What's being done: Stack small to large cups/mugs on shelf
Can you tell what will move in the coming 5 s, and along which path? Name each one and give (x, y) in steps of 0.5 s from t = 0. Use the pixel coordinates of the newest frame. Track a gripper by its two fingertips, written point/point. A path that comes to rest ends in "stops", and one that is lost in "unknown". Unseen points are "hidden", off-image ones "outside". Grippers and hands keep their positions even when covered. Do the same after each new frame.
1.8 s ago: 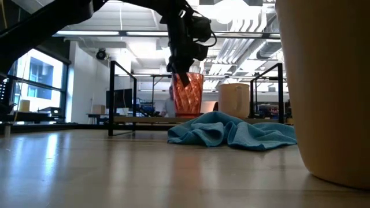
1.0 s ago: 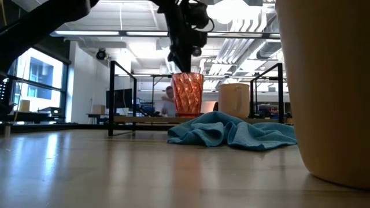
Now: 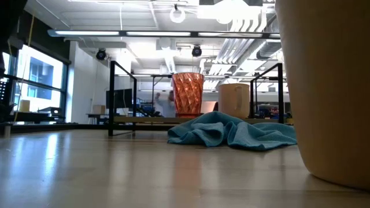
tan plastic cup: (332, 88) (332, 88) (332, 88) (332, 88) (332, 88) (334, 87) (339, 92) (346, 106) (354, 113) (362, 114) hidden
robot's left gripper: outside outside outside outside (275, 21)/(286, 7) (280, 30)/(291, 17) (286, 47)/(298, 33) (286, 49)/(297, 37) (317, 55)/(325, 44) (334, 71)/(343, 61) (355, 102)/(366, 93)

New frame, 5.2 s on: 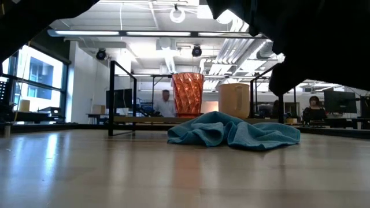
tan plastic cup: hidden hidden hidden hidden hidden hidden hidden (365, 113) (362, 113) (336, 115) (334, 95)
robot's left gripper: (365, 101)/outside outside (315, 129)/(323, 123) (276, 141)/(281, 136) (252, 145)/(254, 141) (255, 118)/(257, 111) (271, 96)/(274, 87) (264, 99)/(267, 90) (250, 103)/(251, 95) (240, 108)/(241, 100) (237, 99)/(238, 92)

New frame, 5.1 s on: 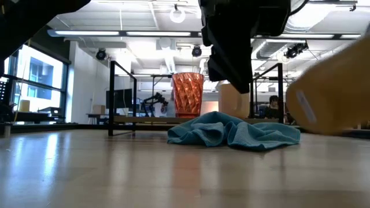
tan plastic cup: (335, 90) (343, 53) (358, 80) hidden hidden hidden (368, 58) hidden hidden hidden hidden
robot's left gripper: (235, 99)/(236, 93) (233, 41)/(233, 33) outside outside outside outside outside outside outside outside outside

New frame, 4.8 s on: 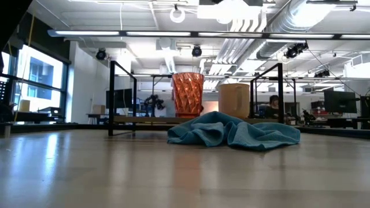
robot's left gripper: outside outside (318, 8)/outside (328, 29)/(337, 15) outside (305, 64)/(313, 52) (276, 89)/(282, 79) (248, 93)/(252, 85) (225, 72)/(228, 64) (218, 45)/(221, 37) (212, 38)/(215, 29)

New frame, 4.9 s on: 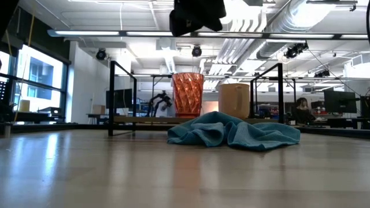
tan plastic cup: hidden (368, 84) (357, 91) (341, 90) (325, 88) (280, 87) (277, 86) (265, 86) (254, 86) (244, 86) (236, 86)
robot's left gripper: (214, 39)/(216, 31) (208, 31)/(211, 23) (208, 30)/(210, 21) (197, 37)/(199, 30) (177, 44)/(178, 38) (144, 39)/(146, 31) (147, 36)/(149, 27) (173, 27)/(177, 14) (184, 38)/(188, 24) (194, 48)/(199, 36) (189, 61)/(201, 37)
robot's right gripper: outside outside outside outside/(368, 84) outside/(362, 108) (320, 83)/(302, 96) (317, 96)/(298, 108) (309, 99)/(290, 111) (282, 85)/(268, 99) (283, 87)/(270, 101) (285, 86)/(271, 101)

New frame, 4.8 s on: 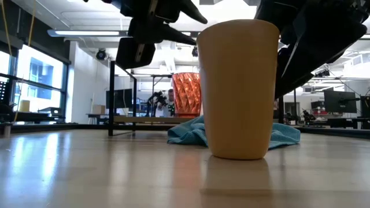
tan plastic cup: (238, 86) (234, 86) (246, 85) (242, 83) (212, 74) (183, 64) (156, 55) (150, 61) (150, 74) (151, 81) (152, 84)
robot's left gripper: (193, 53)/(201, 36) (189, 68)/(202, 42) (196, 77)/(211, 52) (205, 78)/(215, 64) (207, 76)/(207, 75) (169, 68)/(169, 68) (153, 52)/(153, 52) (145, 44)/(145, 44) (148, 58)/(148, 58) (146, 72)/(146, 72) (147, 73)/(147, 73)
robot's right gripper: (284, 87)/(270, 101) (294, 70)/(277, 89) (282, 38)/(269, 59) (284, 42)/(271, 62) (284, 44)/(271, 63) (299, 29)/(281, 52) outside outside outside outside outside

